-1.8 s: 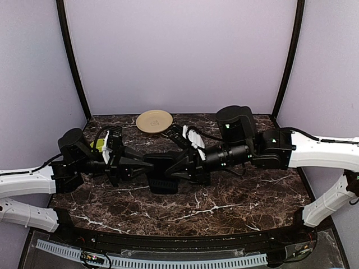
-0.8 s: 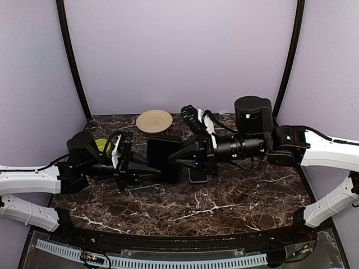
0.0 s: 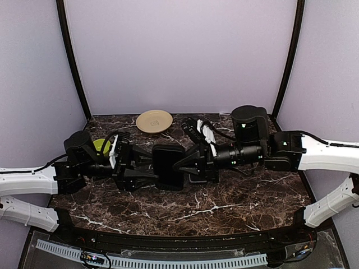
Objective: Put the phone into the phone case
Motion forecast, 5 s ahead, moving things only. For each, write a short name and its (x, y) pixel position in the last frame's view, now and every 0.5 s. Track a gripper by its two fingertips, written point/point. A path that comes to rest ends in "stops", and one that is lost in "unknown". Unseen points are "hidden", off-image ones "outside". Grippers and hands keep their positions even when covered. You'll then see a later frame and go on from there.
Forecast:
black phone: (169, 167) (168, 175) (169, 177) (168, 179) (171, 176) (174, 166) (171, 158) (167, 149) (168, 147) (181, 145) (206, 147)
black phone case: (169, 167) (168, 175) (169, 177) (168, 179) (171, 176) (174, 166) (171, 158) (167, 149) (168, 147) (181, 145) (206, 147)
robot's left gripper: (160, 160)/(158, 178) (156, 156)/(155, 165) (159, 161)/(159, 164) (160, 162)/(160, 165) (160, 160)/(159, 168) (163, 166)/(162, 173) (166, 173)/(165, 176) (159, 167)/(159, 170) (158, 165)/(158, 168) (159, 153)/(159, 169) (159, 150)/(160, 168)
robot's right gripper: (174, 167)/(174, 163) (171, 175)/(172, 171) (172, 178)/(173, 170) (169, 169)/(170, 166) (171, 167)/(171, 165) (177, 157)/(178, 154) (181, 145)/(182, 142) (174, 160)/(176, 151) (171, 159)/(171, 158) (183, 159)/(184, 157) (220, 155)/(221, 154)

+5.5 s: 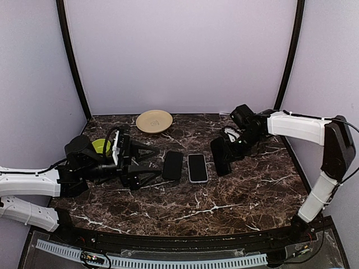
black phone: (221, 156) (223, 160) (225, 163) (227, 165) stops
black phone case: (221, 156) (223, 160) (225, 163) (227, 165) stops
robot's left gripper: (159, 151)/(161, 171) (160, 150)/(161, 171) (160, 151)/(162, 171) (161, 152)/(162, 172) (161, 151)/(163, 172) (151, 139)/(162, 157) (126, 132)/(145, 141) (101, 127)/(122, 130) (85, 135)/(105, 134) (84, 135)/(104, 136) (81, 144)/(100, 145)
robot's right gripper: (224, 161)/(225, 161) (224, 165)/(228, 164) (225, 166)/(230, 166) (223, 165)/(241, 163) (229, 150)/(249, 148) (237, 137)/(256, 135) (246, 133)/(266, 130) (271, 131)/(291, 134) (281, 135)/(300, 141) (285, 138)/(303, 144) (277, 138)/(295, 141)

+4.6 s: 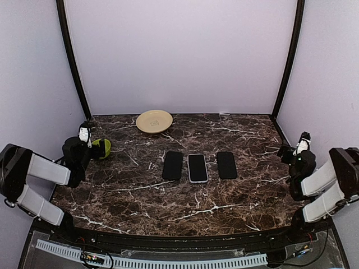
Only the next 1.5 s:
robot's left gripper: (83, 137)/(103, 139) (81, 144)/(101, 145) (82, 144)/(101, 145) (79, 144)/(98, 144)
robot's right gripper: (284, 140)/(302, 146) (276, 137)/(294, 140) (275, 139)/(293, 141) (272, 138)/(291, 140)

